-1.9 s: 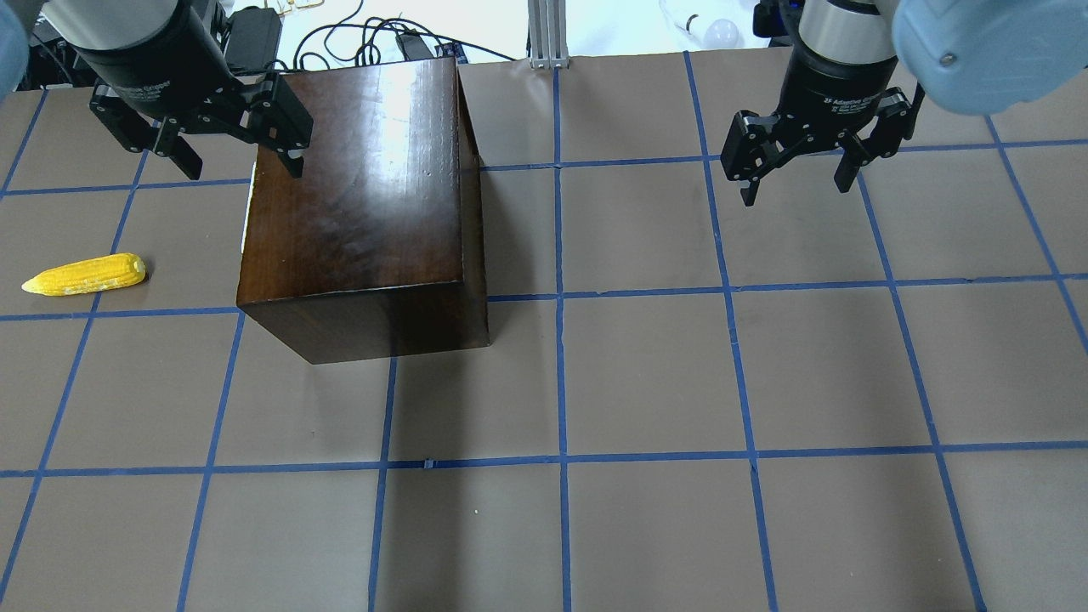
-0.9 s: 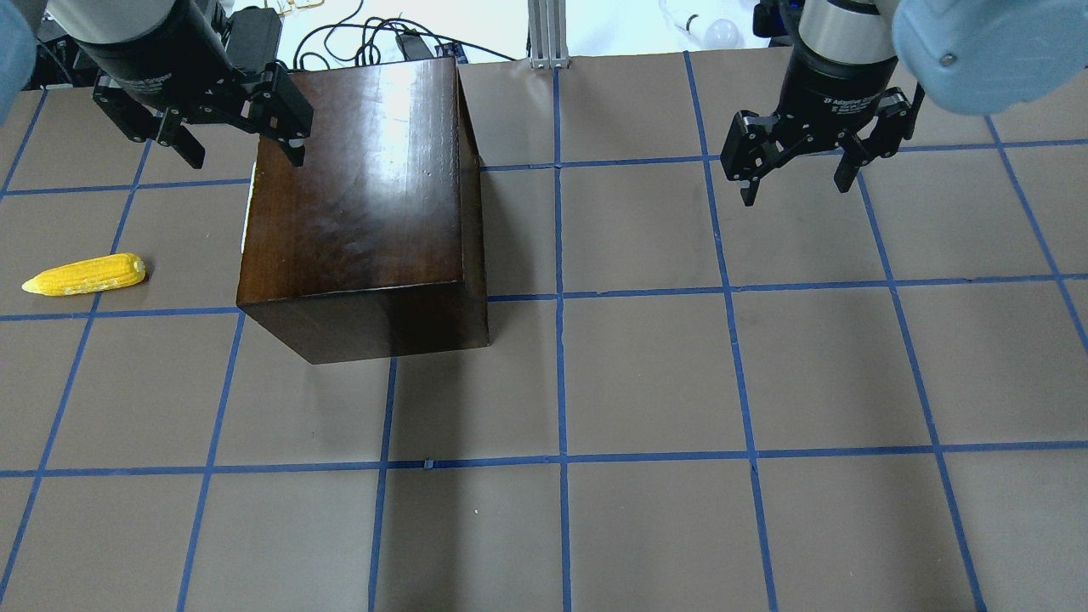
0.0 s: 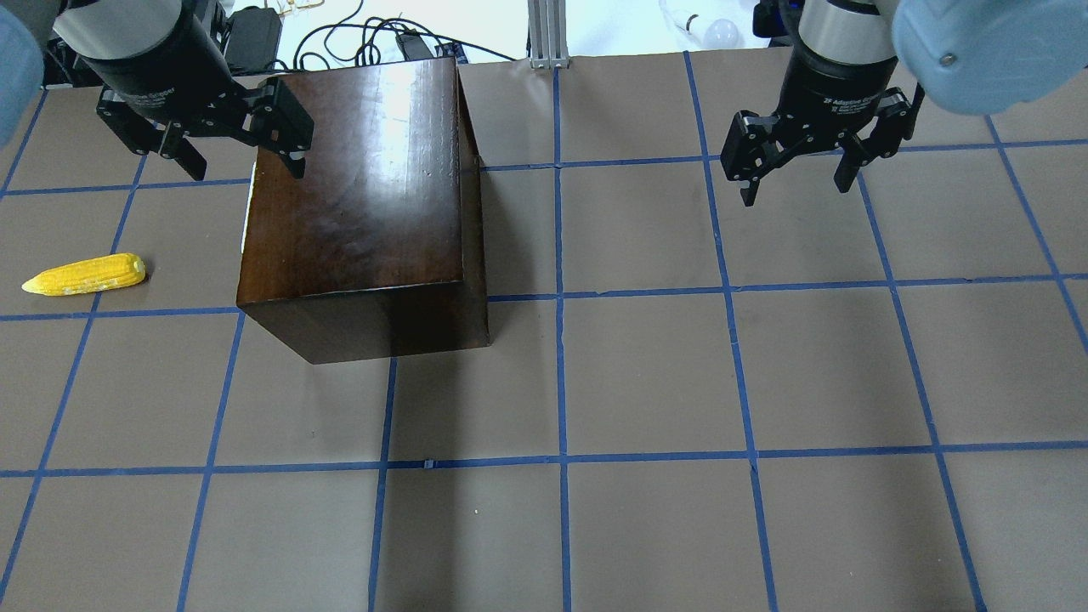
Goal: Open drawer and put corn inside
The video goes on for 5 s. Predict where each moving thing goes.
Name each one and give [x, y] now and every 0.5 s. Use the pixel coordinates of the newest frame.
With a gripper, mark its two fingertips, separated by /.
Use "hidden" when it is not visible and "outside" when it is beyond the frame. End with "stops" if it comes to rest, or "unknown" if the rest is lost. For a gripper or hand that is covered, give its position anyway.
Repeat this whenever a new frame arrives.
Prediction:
robot's left gripper: [208, 178]/[300, 175] [171, 171]/[259, 167] [126, 176]/[197, 162] [138, 184]/[194, 162] [166, 194]/[216, 175] [189, 196]/[235, 178] [199, 195]/[243, 180] [206, 203]/[250, 187] [210, 205]/[253, 187] [215, 210]/[258, 192] [222, 219]/[264, 202]

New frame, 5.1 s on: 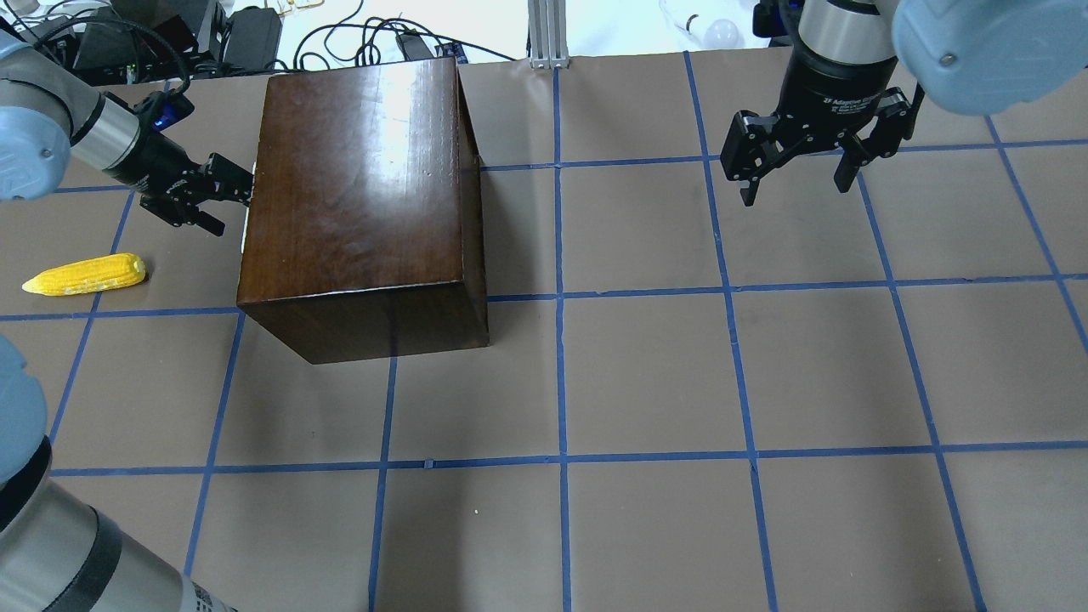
wooden drawer with white handle: [332, 214] [330, 214] [325, 214] [319, 214] [311, 216] [304, 216] [296, 216] [282, 217] [271, 218] [256, 219] [248, 220]
robot's left gripper: [222, 220]/[264, 202] [223, 223]/[265, 206] [215, 222]/[258, 206] [206, 220]/[251, 204] [197, 221]/[242, 206] [185, 223]/[231, 206] [176, 223]/[221, 206] [162, 226]/[207, 209] [152, 229]/[197, 212] [134, 231]/[181, 216] [122, 234]/[169, 218]

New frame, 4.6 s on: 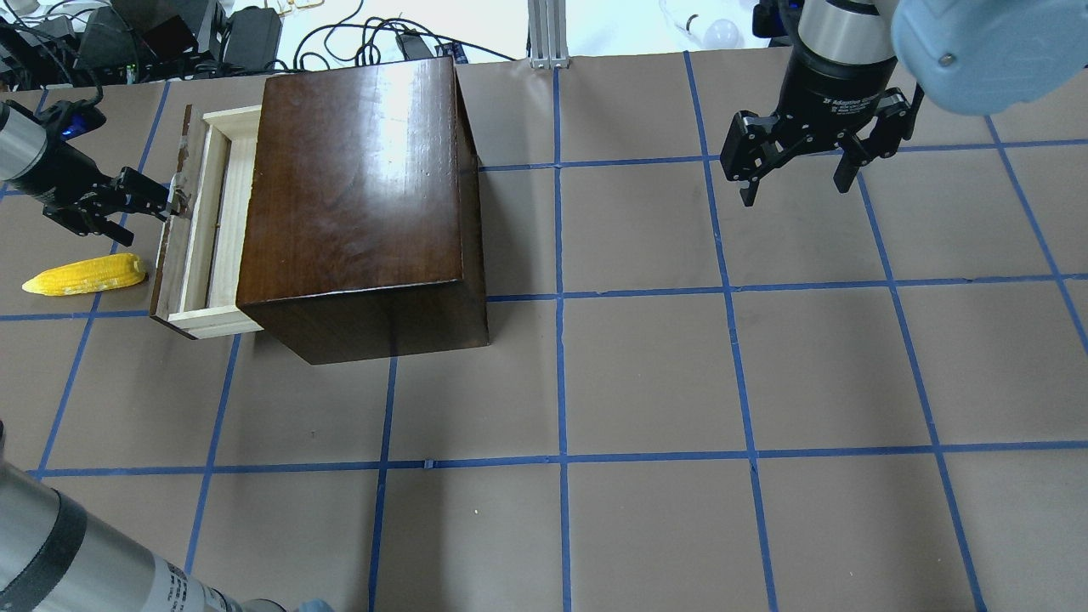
robot's left gripper: [131, 232]/[178, 216] [121, 234]/[167, 218] [114, 232]/[161, 216] [94, 221]/[143, 207] [42, 229]/[93, 237] [31, 231]/[65, 262] [51, 221]/[65, 267] [72, 244]/[70, 293] [93, 238]/[84, 289] [100, 241]/[92, 291] [98, 250]/[95, 276]

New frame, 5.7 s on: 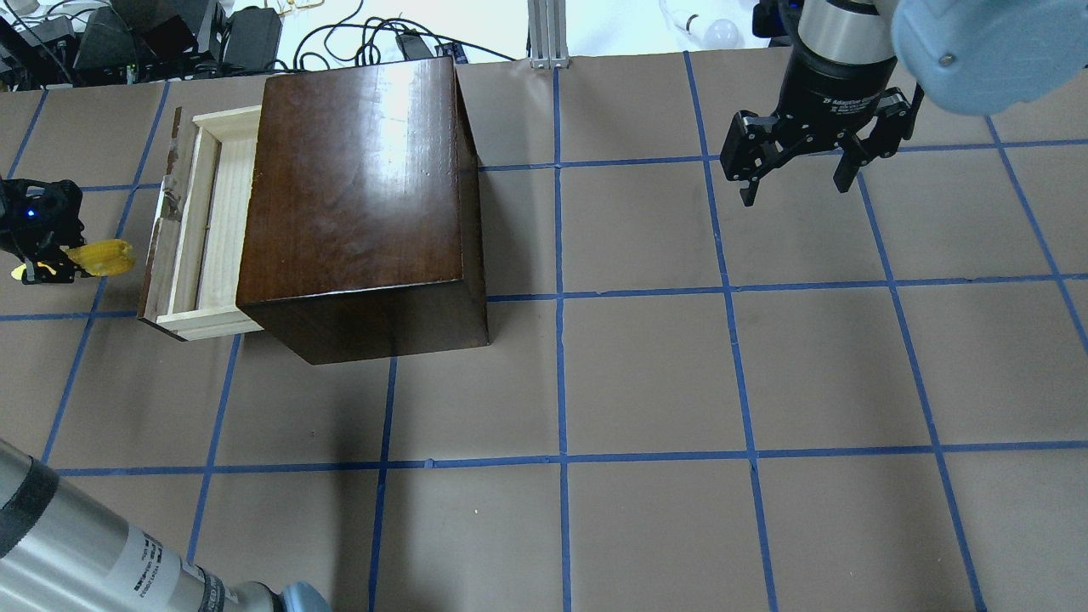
yellow corn cob: [76, 262] [46, 232] [40, 196] [93, 194] [151, 200] [179, 207] [197, 212] [208, 216] [213, 223] stops
robot's left gripper: [90, 250]/[89, 267] [58, 229]/[59, 246] [33, 194]/[44, 210] [89, 183]/[107, 190] [149, 192]/[170, 191] [176, 199]/[196, 195] [193, 203]/[213, 199] [210, 206]/[229, 203] [212, 207]/[230, 205] [189, 203]/[234, 198] [176, 199]/[228, 193]

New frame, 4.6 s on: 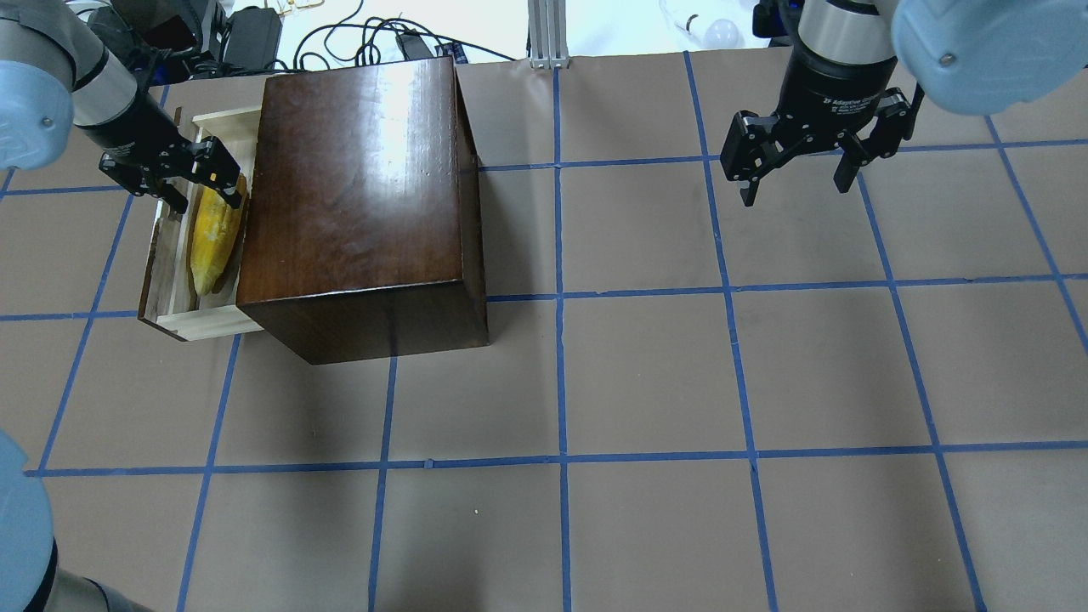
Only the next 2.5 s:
robot's left gripper: [185, 202]/[234, 196] [172, 196]/[225, 190] [147, 183]/[210, 175] [184, 180]/[260, 174] [204, 181]/[287, 175] [213, 191]/[301, 183]

